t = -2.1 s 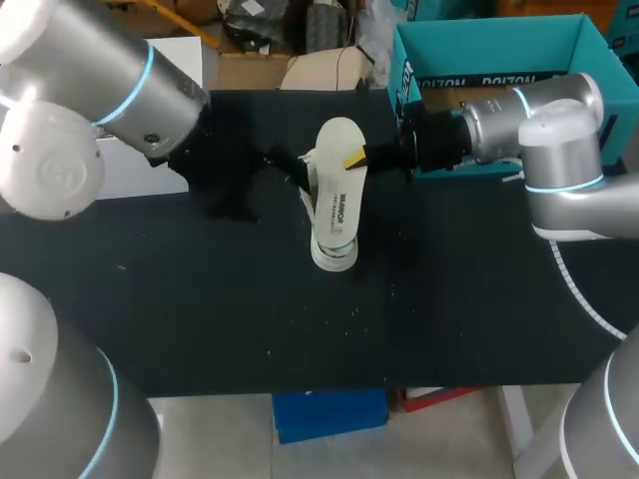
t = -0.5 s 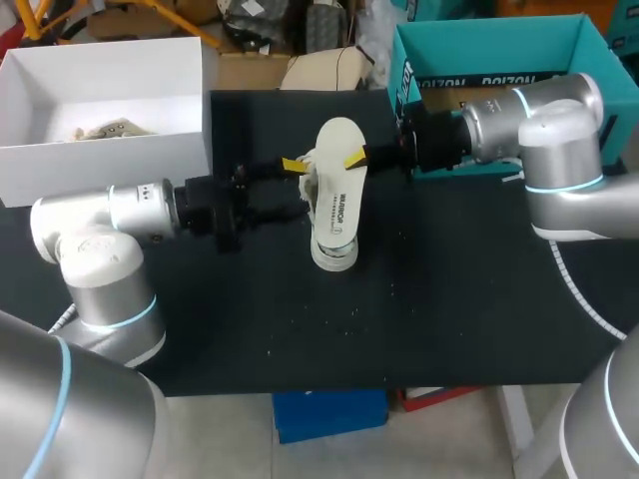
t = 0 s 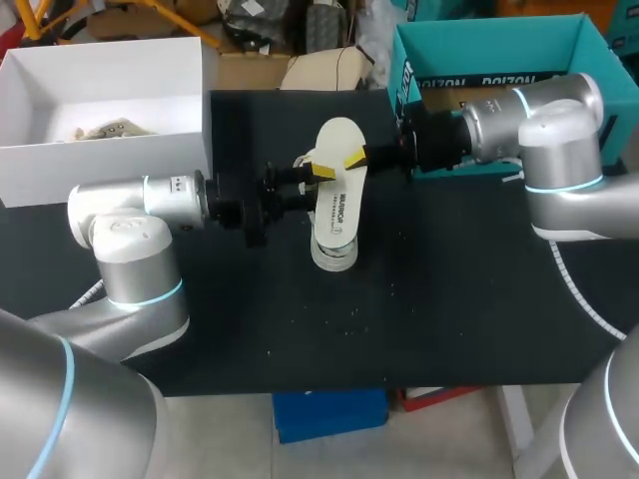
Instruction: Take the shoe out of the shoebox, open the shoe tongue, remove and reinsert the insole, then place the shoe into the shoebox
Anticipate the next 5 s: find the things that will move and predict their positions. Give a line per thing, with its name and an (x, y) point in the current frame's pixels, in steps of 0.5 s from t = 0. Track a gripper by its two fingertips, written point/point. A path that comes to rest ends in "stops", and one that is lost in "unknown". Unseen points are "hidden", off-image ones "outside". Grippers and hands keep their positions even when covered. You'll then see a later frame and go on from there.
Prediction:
white insole with blue underside: (339, 183) (339, 183) (328, 195) (315, 216) (310, 228) (310, 228) (314, 257) (316, 252) (328, 243) (335, 228) (336, 219)
robot's left gripper: (335, 177)/(336, 194) (344, 183)/(343, 189) (336, 191)/(335, 193) (319, 229)/(317, 232) (314, 230)/(312, 233) (314, 230)/(313, 232) (322, 265)/(321, 268) (318, 254)/(316, 256) (336, 248)/(333, 250) (340, 227)/(338, 229) (345, 208)/(338, 216)
robot's right gripper: (343, 167)/(343, 168) (343, 167)/(343, 168) (365, 167)/(370, 187) (405, 167)/(425, 196) (408, 171)/(436, 195) (417, 195)/(454, 199) (423, 199)/(460, 202) stops

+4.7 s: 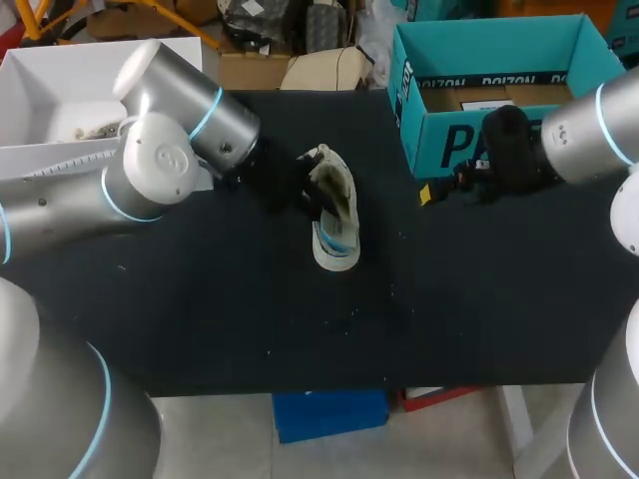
white insole with blue underside: (336, 221) (336, 219) (338, 224) (340, 221) (343, 216) (346, 213) (341, 219) (340, 217) stops
robot's left gripper: (341, 217)/(339, 219) (354, 203)/(336, 220) (348, 221)/(331, 235) (343, 236)/(341, 238) (347, 222)/(345, 224) (349, 221)/(347, 222) (342, 236)/(340, 238) (340, 230)/(337, 231) (331, 221)/(329, 222) (339, 224)/(337, 225) (352, 228)/(344, 232)

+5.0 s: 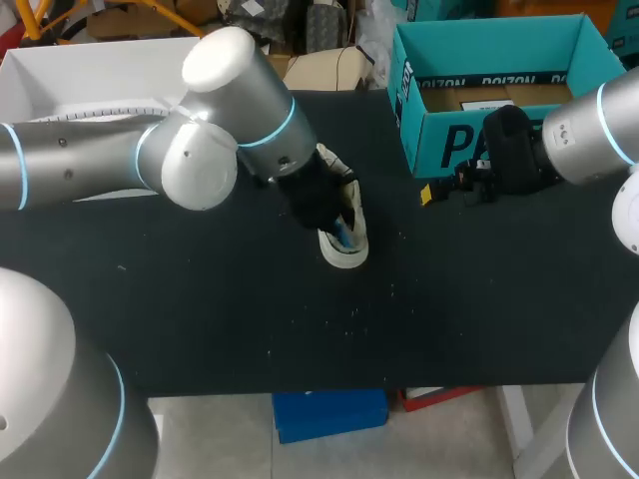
robot's left gripper: (352, 228)/(344, 232) (344, 216)/(334, 220) (340, 232)/(340, 232) (340, 240)/(340, 240) (351, 205)/(351, 205) (311, 151)/(311, 151) (323, 161)/(323, 161) (329, 196)/(329, 196) (324, 175)/(308, 180) (319, 192)/(296, 198) (319, 216)/(298, 221)

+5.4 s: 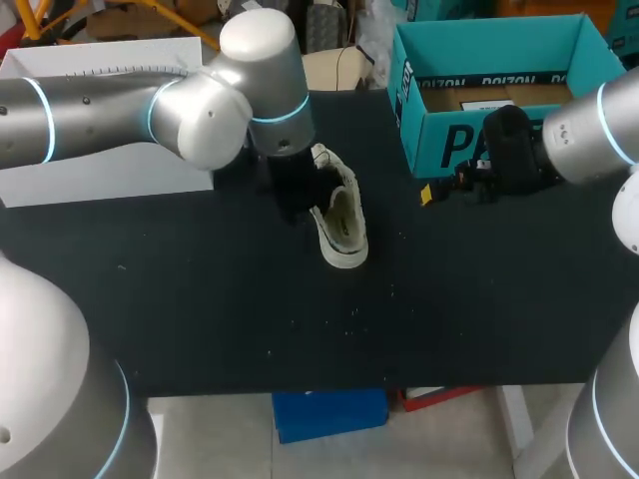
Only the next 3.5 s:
white sneaker: (333, 205) (332, 195) (328, 172) (325, 150) (321, 128) (280, 73) (190, 56) (94, 58)
white insole with blue underside: (335, 210) (332, 200) (329, 178) (326, 156) (323, 134) (283, 77) hidden hidden
robot's left gripper: (319, 219)/(299, 223) (316, 197)/(314, 197) (308, 144)/(306, 144) (301, 131)/(299, 131) (301, 131)/(299, 131) (260, 80)/(258, 81) (184, 68)/(183, 69) (97, 70)/(97, 71)

